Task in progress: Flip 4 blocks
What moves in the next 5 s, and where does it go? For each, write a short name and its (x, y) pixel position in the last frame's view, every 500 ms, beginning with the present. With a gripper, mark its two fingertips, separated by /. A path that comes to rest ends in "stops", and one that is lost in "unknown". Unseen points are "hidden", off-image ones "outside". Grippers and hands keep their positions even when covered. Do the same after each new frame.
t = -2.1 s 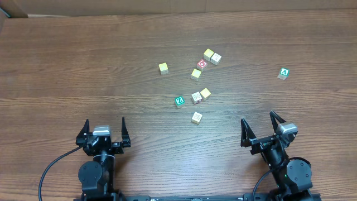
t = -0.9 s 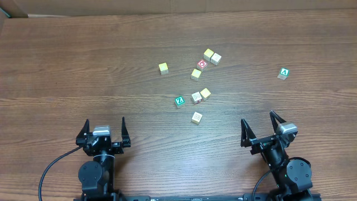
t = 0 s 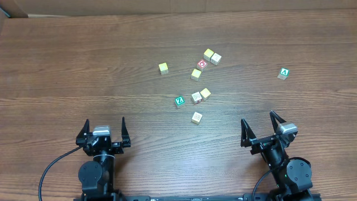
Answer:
robot's left gripper: (90, 121)/(121, 119) (90, 121)/(121, 119) (90, 121)/(121, 119) (90, 121)/(121, 119) (90, 121)/(121, 119) (106, 119)/(134, 121) (117, 121)/(142, 118) (127, 112)/(153, 108) stops
robot's right gripper: (243, 119)/(270, 113) (237, 123)/(263, 113) (233, 120)/(259, 107) (214, 115)/(236, 112) (208, 131)/(231, 132) (206, 131)/(229, 131) (205, 130)/(229, 130) (211, 122)/(238, 123) (203, 130)/(229, 130) (195, 113)/(212, 124) (188, 118)/(202, 129)

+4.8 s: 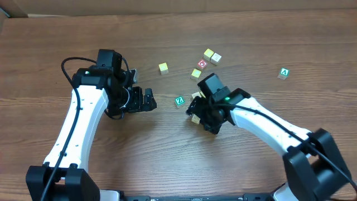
cream picture block: (196, 118) (195, 119) (195, 119) (200, 124) hidden hidden hidden hidden hidden (219, 145) (219, 145)
robot's right gripper: (188, 113)/(205, 126) (190, 116)/(200, 123) (193, 117)/(199, 121) (204, 129)/(210, 131) (206, 150)/(213, 150) (213, 159)/(219, 160) (220, 145)/(227, 147) (214, 150)/(226, 149) (216, 144)/(228, 146) (216, 140)/(226, 141) (213, 140)/(223, 141)

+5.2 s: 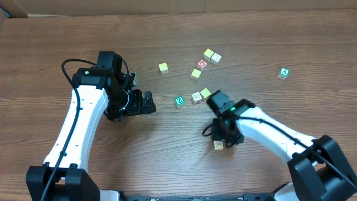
green Z block: (180, 102) (180, 102) hidden hidden hidden hidden hidden hidden hidden (174, 103) (178, 109)
robot's left gripper: (128, 114)/(154, 110) (136, 109)/(156, 107) (171, 107)/(189, 105) (176, 108)/(188, 103) (170, 105)/(183, 101) (173, 104)/(184, 100) (177, 102)/(183, 100) (176, 101)/(186, 97) (178, 101)/(184, 99) (171, 103)/(174, 102) (184, 114)/(187, 114)
robot's right gripper: (218, 137)/(228, 138) (237, 106)/(256, 111) (252, 108)/(280, 118) (254, 114)/(282, 124) (253, 115)/(282, 124) (252, 115)/(280, 124) stops

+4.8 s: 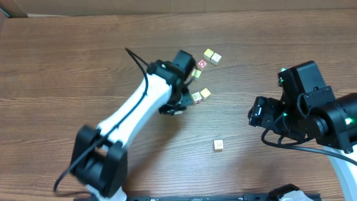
green Z block: (178, 109) hidden hidden hidden hidden hidden hidden hidden hidden hidden (208, 147)
robot's left gripper: (176, 109)/(179, 108) (185, 130)/(188, 130) (195, 151)/(197, 150) (200, 148)/(204, 148) (204, 149)/(209, 148) (207, 149)/(212, 148) (204, 150)/(213, 149) (203, 148)/(214, 147) (202, 146)/(215, 144) (204, 143)/(217, 141) (180, 100)/(193, 97)

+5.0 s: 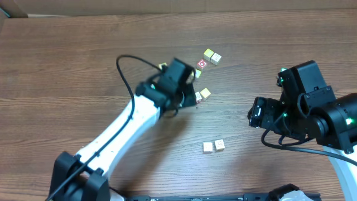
robot's left gripper: (180, 100)/(193, 97) (191, 94)/(202, 92) (188, 99)/(197, 97) (191, 96)/(201, 94) (189, 99)/(198, 97) (193, 99)/(201, 97) stops

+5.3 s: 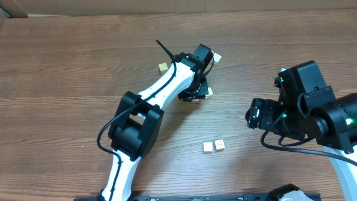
cream block with red side: (195, 98) (194, 98) hidden hidden hidden hidden hidden hidden (196, 148) stops
robot's left gripper: (192, 98)/(199, 97) (192, 100)/(195, 100) (182, 91)/(186, 91) (187, 140)/(191, 139) (191, 151)/(194, 151) (194, 150)/(199, 150) (192, 150)/(201, 150) (192, 148)/(201, 148) (184, 137)/(206, 135) (191, 96)/(209, 92) (201, 97)/(214, 93)

